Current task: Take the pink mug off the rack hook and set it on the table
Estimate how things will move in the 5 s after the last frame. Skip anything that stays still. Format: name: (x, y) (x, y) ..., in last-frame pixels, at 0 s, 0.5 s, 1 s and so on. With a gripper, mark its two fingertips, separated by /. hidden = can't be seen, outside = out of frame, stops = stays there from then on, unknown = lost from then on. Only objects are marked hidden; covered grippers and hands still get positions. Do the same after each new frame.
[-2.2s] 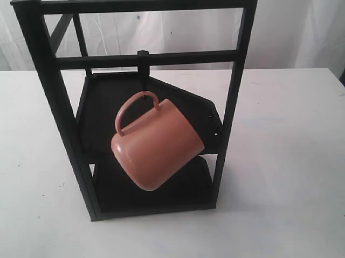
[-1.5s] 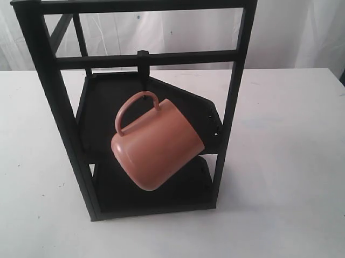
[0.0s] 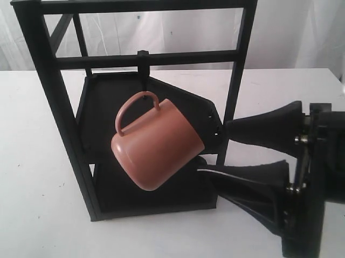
pink mug: (156, 142) (154, 143) (153, 143) (151, 144) (150, 144) (150, 144) (147, 145) (147, 145) (147, 145) (147, 143) (146, 134)
robot's right gripper: (200, 178)/(225, 133) (179, 168)/(202, 128) (165, 174)/(186, 134) (157, 191)/(174, 145) (149, 196)/(166, 157) (145, 188)/(163, 151) (137, 191)/(157, 153) (124, 184)/(143, 151) (127, 178)/(138, 159) (129, 171)/(132, 166) (127, 161)/(130, 156)

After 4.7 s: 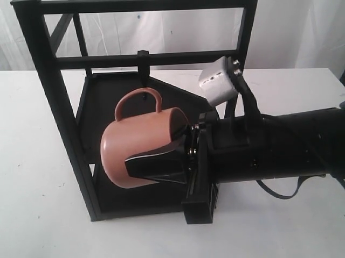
pink mug: (146, 142) (146, 129) (150, 167) (205, 210) (286, 186) (297, 178) (287, 207) (281, 219) (278, 221) stops
robot's right gripper: (126, 169)/(129, 164) (128, 156)/(131, 150) (122, 168)/(125, 161) outside (290, 206)/(294, 202) (291, 193)/(295, 189) (276, 237)/(279, 232) (262, 240)/(266, 236) (259, 243)/(262, 239) (259, 243)/(262, 239) (252, 248)/(262, 236)

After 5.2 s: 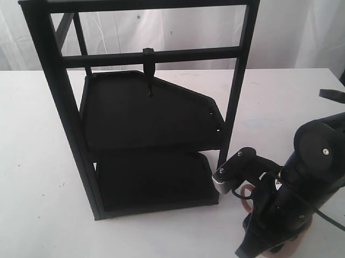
robot's right gripper: (250, 249)/(263, 233) (249, 249)/(264, 230) (250, 246)/(264, 227) (249, 244)/(264, 225) (253, 233)/(268, 213) (258, 217)/(274, 197) (261, 151)/(284, 131) outside outside outside outside

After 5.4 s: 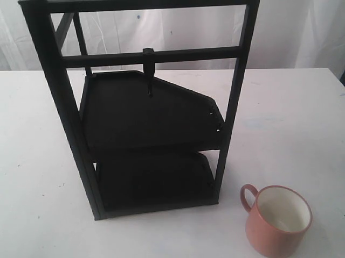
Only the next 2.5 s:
robot's right gripper: outside (323, 204)/(323, 204) (318, 213)/(319, 213) (343, 197)/(343, 197) outside outside

